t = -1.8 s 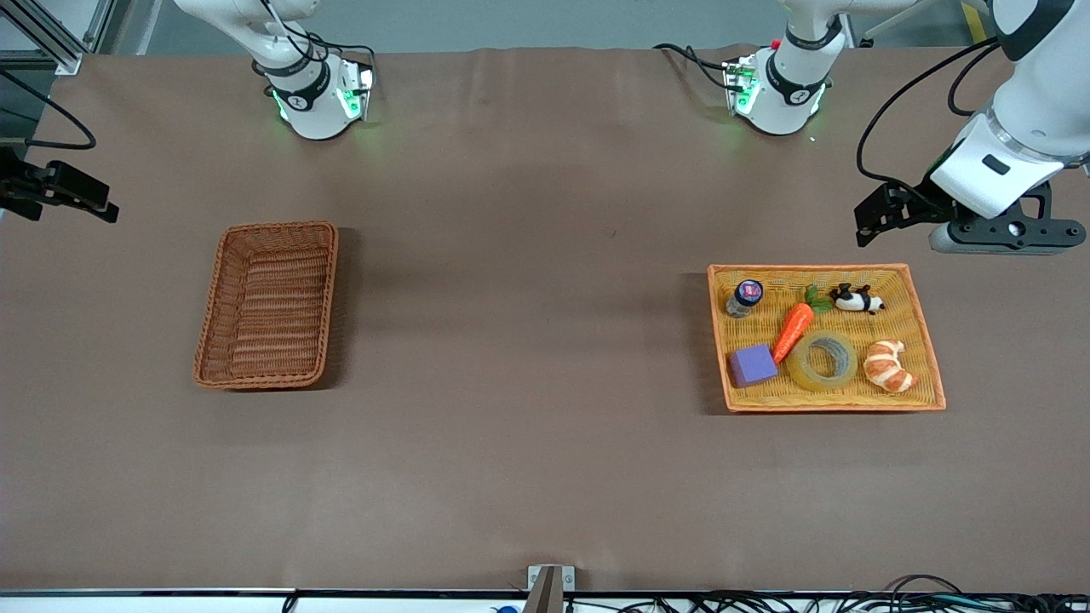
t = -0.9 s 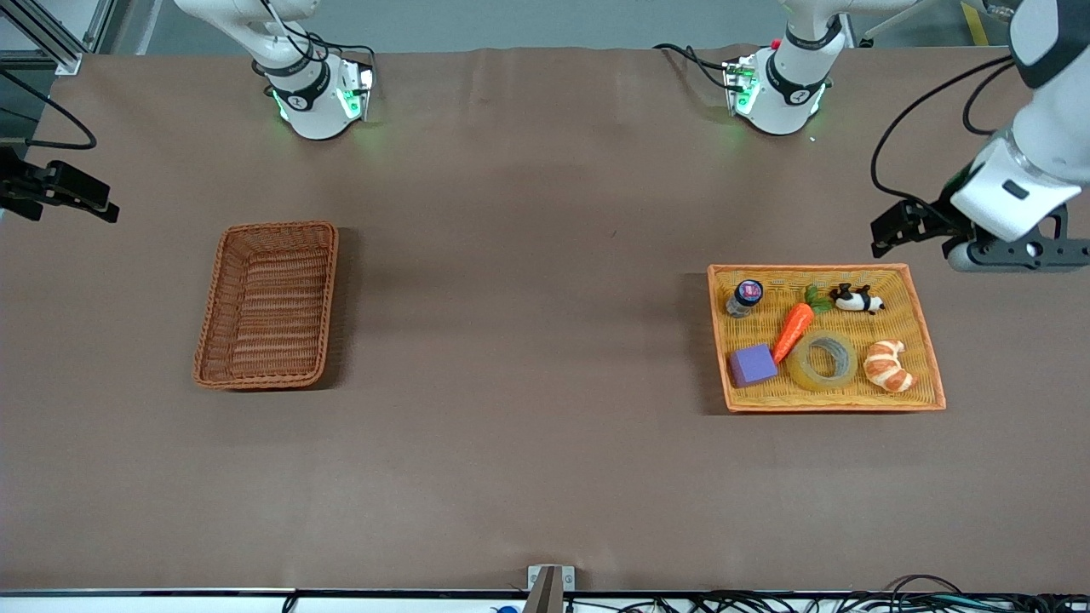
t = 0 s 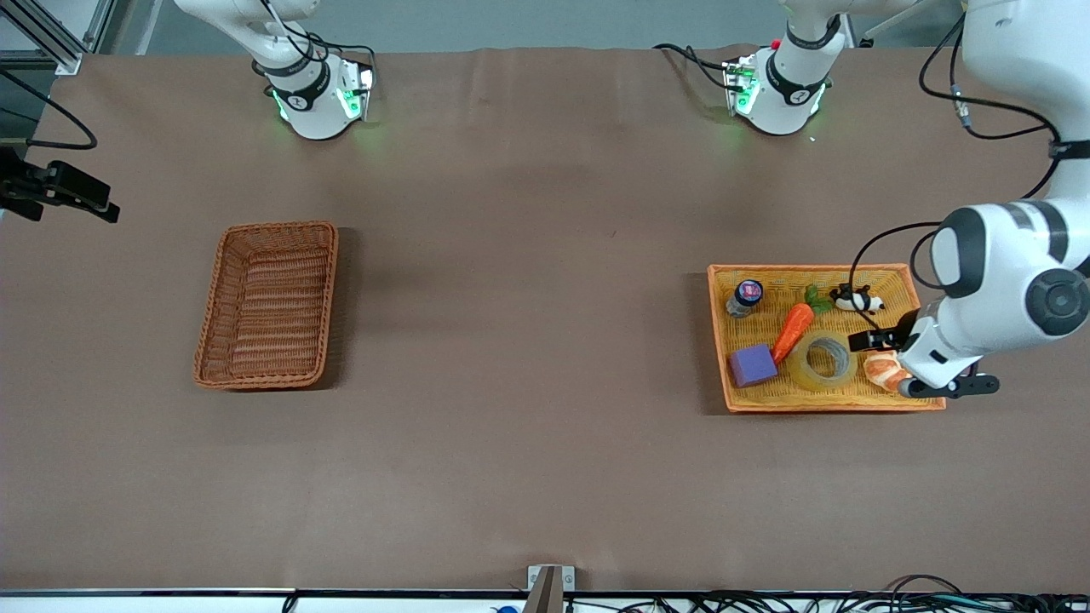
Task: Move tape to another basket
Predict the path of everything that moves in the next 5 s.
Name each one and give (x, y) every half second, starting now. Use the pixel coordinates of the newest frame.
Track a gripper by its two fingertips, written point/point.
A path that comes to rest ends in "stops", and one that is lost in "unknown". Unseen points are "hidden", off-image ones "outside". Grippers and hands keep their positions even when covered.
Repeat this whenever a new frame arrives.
yellow tape roll: (823, 361) (823, 361) (823, 361) (823, 358) (780, 342) (658, 321) (558, 295) (496, 283) (493, 295) (493, 308) (494, 317)
robot's left gripper: (853, 347)/(900, 343) (832, 357)/(874, 352) (822, 347)/(856, 340) (835, 352)/(846, 350) (826, 339)/(837, 338) (679, 318)/(690, 316) (582, 296)/(593, 294) (514, 280)/(525, 281) (509, 306)/(519, 307) (501, 305)/(522, 306) (551, 293)/(599, 292)
robot's right gripper: (44, 214)/(114, 216) (44, 215)/(114, 216) (44, 215)/(115, 216) (46, 216)/(116, 217) (46, 216)/(116, 217) (46, 216)/(116, 217) (49, 220)/(119, 221) (51, 224)/(120, 225) (54, 227)/(123, 228) (61, 234)/(129, 235) (109, 249)/(172, 245)

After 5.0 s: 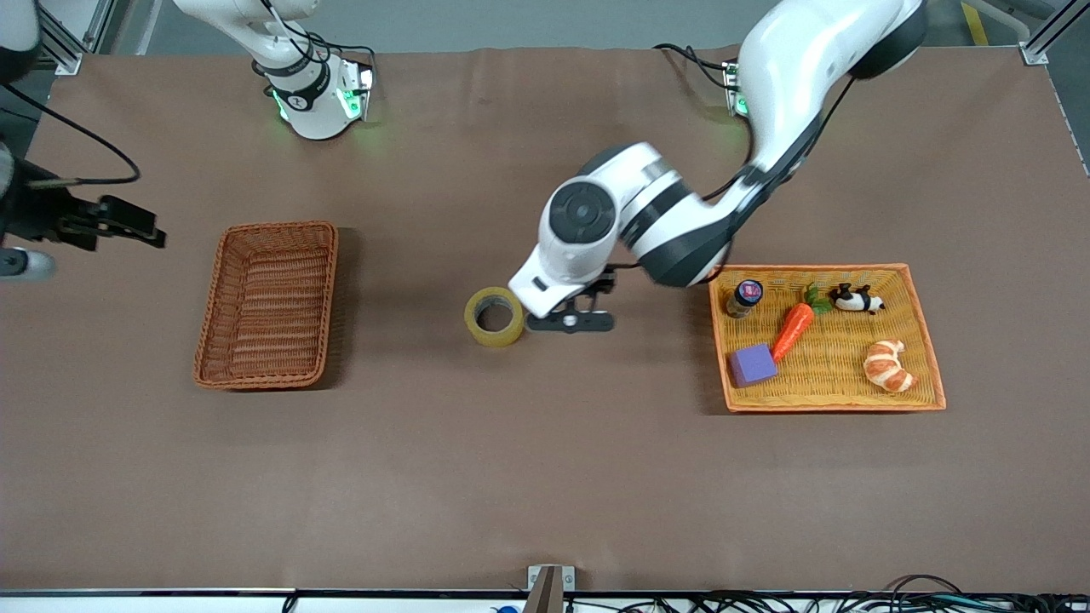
yellow tape roll: (494, 317) (494, 317) (494, 317) (494, 317) (494, 317) (494, 317) (490, 321) (482, 330) (451, 339) (355, 333) (275, 311)
robot's left gripper: (541, 291)/(585, 291) (687, 319)/(750, 317) (823, 289)/(892, 291) (885, 241)/(957, 240) (881, 240)/(948, 240) (886, 254)/(952, 256) stops
robot's right gripper: (99, 244)/(162, 241) (294, 280)/(351, 280) (401, 304)/(452, 305) (439, 312)/(485, 311) (448, 318)/(492, 317) (445, 324)/(489, 323) (452, 329)/(485, 328) (464, 329)/(474, 329) (424, 344)/(435, 345) (309, 340)/(322, 340) (234, 310)/(246, 309)

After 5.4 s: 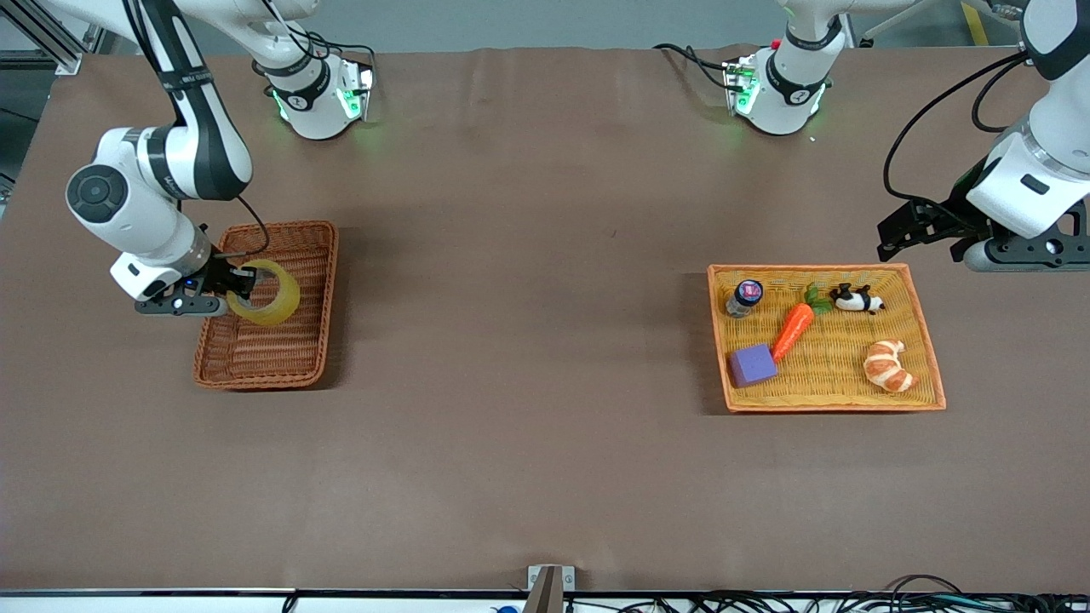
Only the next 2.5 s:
yellow tape roll: (264, 293) (284, 299) stops
robot's right gripper: (233, 295)/(244, 294) (254, 301)/(265, 301) (251, 305)/(265, 304) (185, 303)/(235, 301) (105, 255)/(166, 257) (55, 200)/(126, 203)

